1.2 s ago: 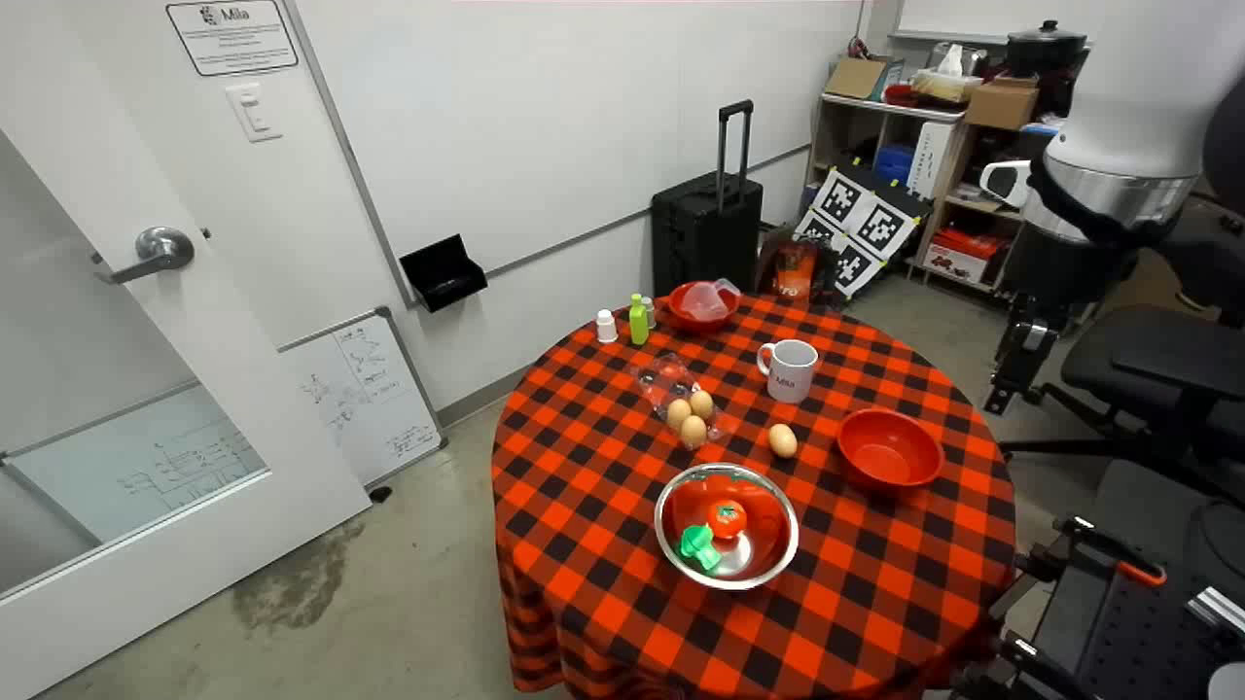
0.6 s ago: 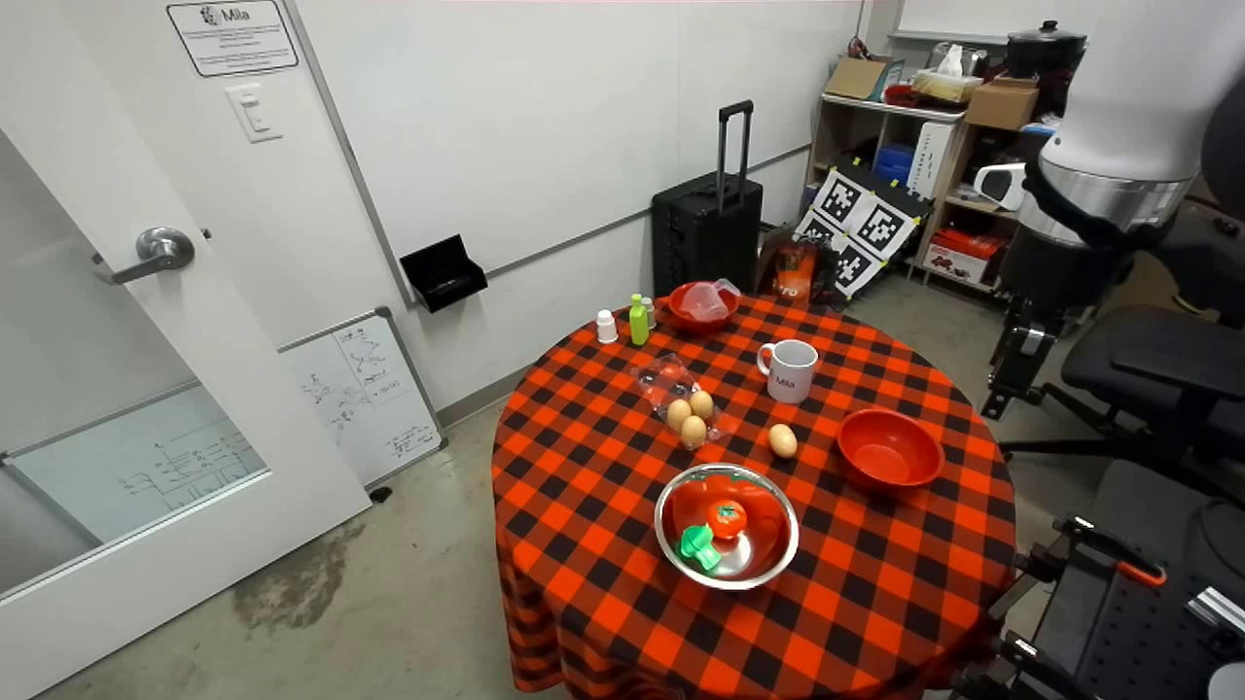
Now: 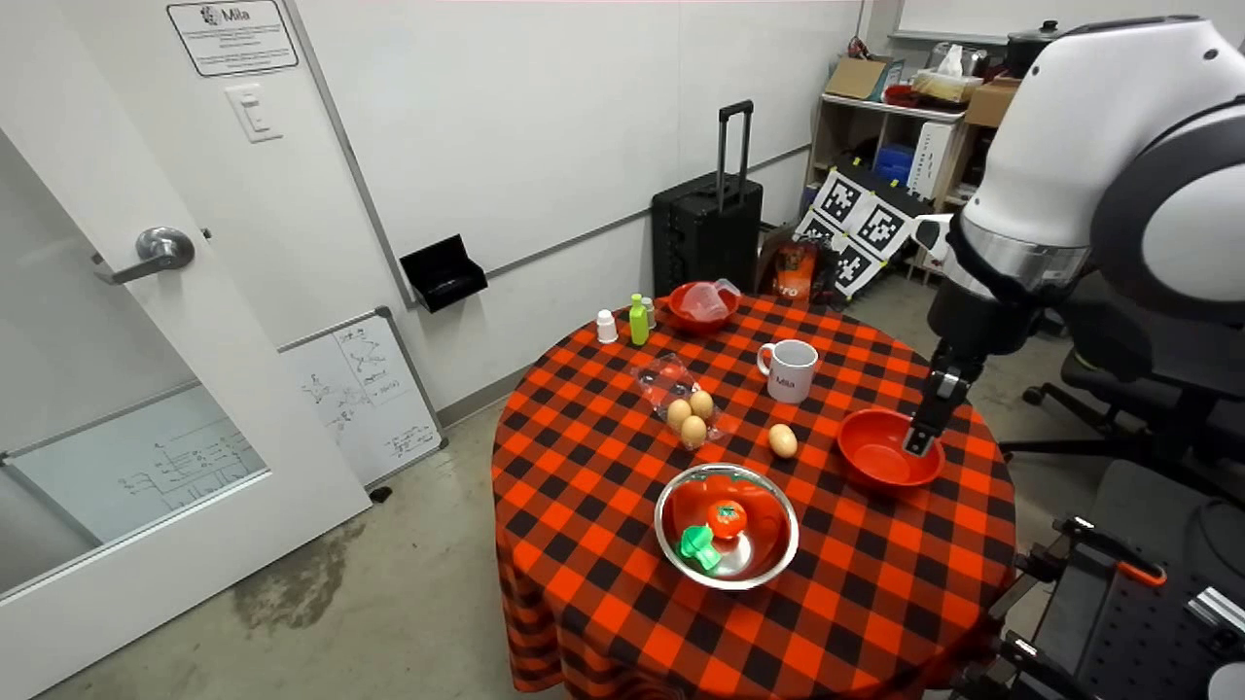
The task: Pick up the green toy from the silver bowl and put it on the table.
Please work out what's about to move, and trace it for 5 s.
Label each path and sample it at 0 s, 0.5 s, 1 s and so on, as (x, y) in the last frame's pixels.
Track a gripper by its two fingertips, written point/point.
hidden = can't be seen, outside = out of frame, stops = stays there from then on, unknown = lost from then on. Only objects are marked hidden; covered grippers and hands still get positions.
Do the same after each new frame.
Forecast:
gripper: (931, 400)/(911, 446) (854, 430)/(825, 475) (790, 465)/(760, 511) (743, 487)/(712, 531) (720, 497)/(688, 537) (711, 506)/(677, 545) (709, 510)/(674, 546) (709, 515)/(677, 547) (709, 518)/(678, 549) (710, 523)/(680, 553) (701, 528)/(679, 549)

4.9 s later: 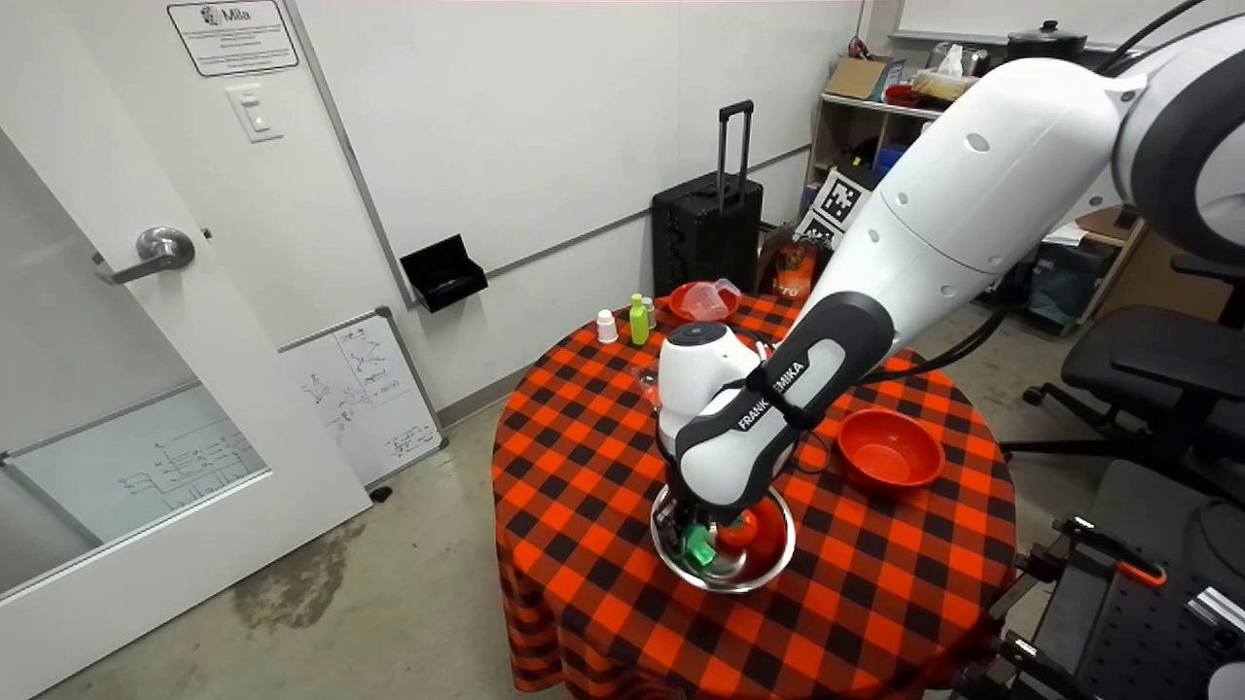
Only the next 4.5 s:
green toy broccoli: (696, 544) (696, 541) (696, 515) (742, 497) (788, 479) (827, 471) (841, 492) (836, 514) stops
gripper: (702, 528)/(680, 549) (700, 526)/(678, 546) (700, 500)/(678, 520) (738, 463)/(714, 482) (796, 448)/(770, 465) (837, 457)/(810, 472) (855, 483)/(826, 494) (847, 505)/(818, 513) (852, 499)/(806, 512) (842, 497)/(793, 512)

